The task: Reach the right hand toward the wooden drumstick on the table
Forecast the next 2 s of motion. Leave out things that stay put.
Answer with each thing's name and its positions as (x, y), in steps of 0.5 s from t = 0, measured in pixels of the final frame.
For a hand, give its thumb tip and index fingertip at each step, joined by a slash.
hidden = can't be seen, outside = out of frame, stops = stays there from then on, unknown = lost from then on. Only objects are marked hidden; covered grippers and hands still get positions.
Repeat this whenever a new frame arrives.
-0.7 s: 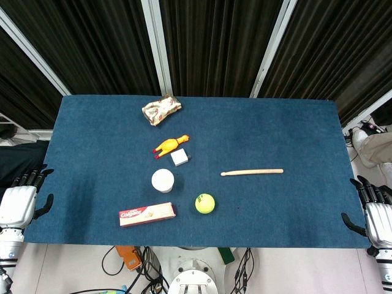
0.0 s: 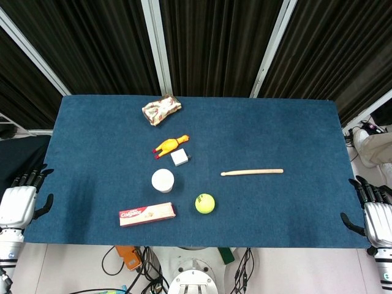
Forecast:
right robot hand: (342, 213)/(349, 179) (323, 207)/(323, 178) (284, 183)/(280, 166) (264, 177)/(262, 165) (259, 176)/(258, 167)

